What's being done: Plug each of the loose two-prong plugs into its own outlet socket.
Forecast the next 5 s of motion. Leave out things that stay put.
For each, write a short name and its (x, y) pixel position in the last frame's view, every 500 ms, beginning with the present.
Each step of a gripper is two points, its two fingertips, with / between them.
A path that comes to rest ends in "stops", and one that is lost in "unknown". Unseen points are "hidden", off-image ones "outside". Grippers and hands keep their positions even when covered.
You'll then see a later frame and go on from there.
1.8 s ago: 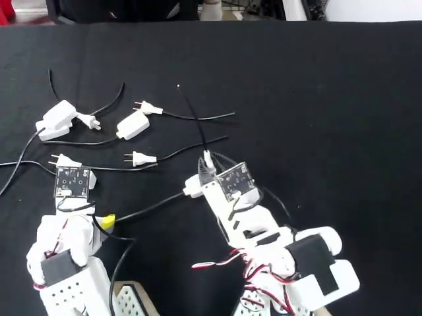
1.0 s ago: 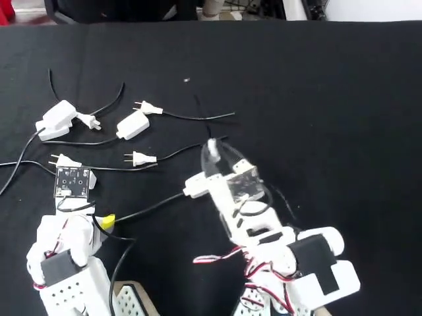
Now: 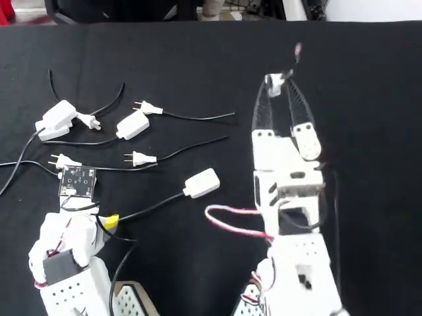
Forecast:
white two-prong plug: (275, 84) (285, 101) (295, 118) (297, 127) (295, 132) (292, 137) (288, 137) (281, 137) (257, 140) (219, 140) (181, 143)
white outlet socket: (202, 183) (202, 183) (202, 183) (202, 183) (202, 183) (202, 183) (183, 166) stops
left gripper: (119, 216)/(113, 211) (143, 213)/(133, 201) (168, 210)/(152, 192) (185, 206)/(169, 185) (198, 199)/(183, 179) (210, 193)/(196, 173) (191, 173)/(180, 157) (186, 171)/(172, 152) (170, 158)/(149, 141) (122, 181)/(105, 168) (95, 196)/(80, 186)
right gripper: (266, 78)/(287, 76) (276, 96)/(294, 96) (286, 114)/(302, 115) (289, 124)/(303, 125) (286, 129)/(300, 130) (284, 134)/(297, 135) (279, 133)/(293, 135) (273, 134)/(287, 135) (250, 137)/(263, 137) (212, 138)/(225, 136) (174, 141)/(187, 136)

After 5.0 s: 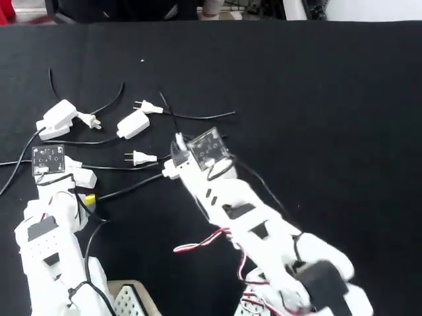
white two-prong plug: (181, 143) (191, 147) (191, 147) (188, 151) (185, 153) (185, 151) (194, 146) (191, 148) (190, 150) (189, 146) (189, 147)
right gripper: (174, 141)/(187, 136) (182, 142)/(193, 136) (183, 144)/(194, 138) (180, 148)/(191, 142) (177, 151)/(189, 145) (177, 148)/(189, 142) (185, 142)/(196, 136) (182, 144)/(194, 138) stops

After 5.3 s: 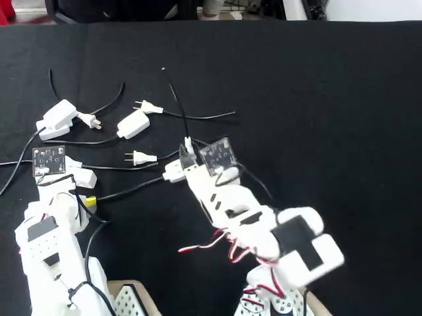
white two-prong plug: (189, 147) (192, 154) (192, 157) (193, 156) (191, 157) (192, 160) (195, 155) (201, 146) hidden hidden hidden
right gripper: (181, 144)/(193, 139) (184, 150)/(197, 147) (184, 154)/(196, 151) (185, 156)/(198, 151) (183, 158)/(196, 152) (186, 163)/(198, 157) (189, 159)/(202, 153) (195, 152)/(208, 146) (196, 152)/(210, 146) (191, 158)/(204, 152) (188, 162)/(202, 156)

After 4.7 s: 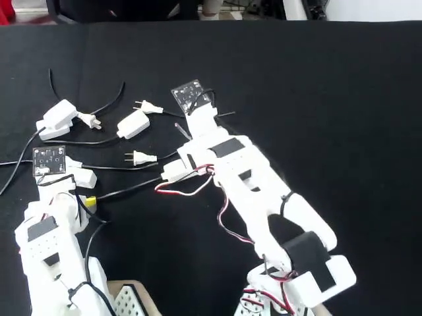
left gripper: (96, 198)/(80, 188) (96, 198)/(80, 188) (96, 198)/(80, 188) (96, 198)/(80, 188) (96, 198)/(80, 188) (96, 198)/(80, 188) (96, 198)/(80, 188) (96, 198)/(80, 188) (104, 198)/(88, 186) (144, 194)/(126, 180) (175, 191)/(159, 173)
right gripper: (187, 161)/(200, 155) (189, 163)/(202, 157) (183, 164)/(196, 158) (187, 163)/(200, 157) (186, 165)/(199, 159) (184, 166)/(197, 160) (182, 169)/(197, 162) (183, 173)/(201, 164) (208, 183)/(229, 172) (291, 186)/(313, 183) (297, 186)/(318, 185)

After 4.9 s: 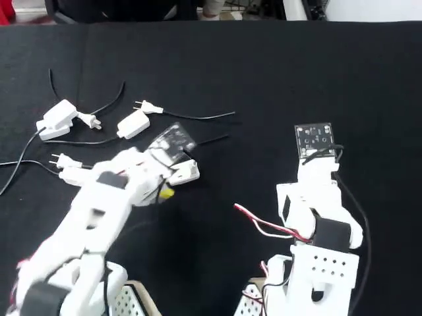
white two-prong plug: (190, 165) hidden hidden hidden hidden (290, 154) (289, 155) hidden (289, 155) stops
white outlet socket: (181, 172) (184, 172) (194, 176) (230, 180) (272, 171) (279, 164) stops
left gripper: (173, 192)/(157, 174) (182, 187)/(169, 169) (198, 187)/(188, 170) (239, 186)/(227, 172) (276, 175)/(264, 160) (277, 151)/(258, 140) (189, 105)/(167, 95) (76, 138)/(54, 129) (59, 194)/(39, 184) (77, 193)/(58, 181) (122, 130)/(103, 119)
right gripper: (297, 186)/(318, 185) (297, 187)/(318, 185) (301, 189)/(323, 188) (319, 194)/(341, 195) (333, 196)/(354, 199) (334, 196)/(355, 199) (310, 194)/(332, 193) (286, 199)/(303, 184) (214, 215)/(228, 198) (180, 188)/(194, 171) (210, 189)/(225, 173)

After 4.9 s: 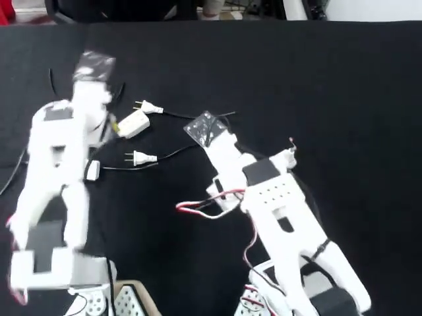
white outlet socket: (133, 124) (133, 124) (132, 125) (127, 132) (121, 151) (124, 196) (125, 224) (125, 229) (125, 231) (127, 233) (131, 236)
left gripper: (119, 130)/(100, 119) (133, 131)/(115, 118) (144, 133)/(126, 117) (140, 137)/(123, 123) (134, 155)/(118, 142) (134, 200)/(120, 187) (134, 229)/(121, 216) (133, 234)/(121, 221) (133, 236)/(121, 223) (136, 238)/(121, 224) (145, 230)/(127, 215)
right gripper: (210, 189)/(226, 173) (209, 190)/(225, 175) (209, 192)/(225, 176) (211, 192)/(227, 176) (222, 183)/(239, 171) (252, 168)/(271, 172) (271, 159)/(289, 173) (272, 158)/(288, 172) (294, 146)/(309, 159) (299, 140)/(318, 153) (261, 144)/(283, 148)

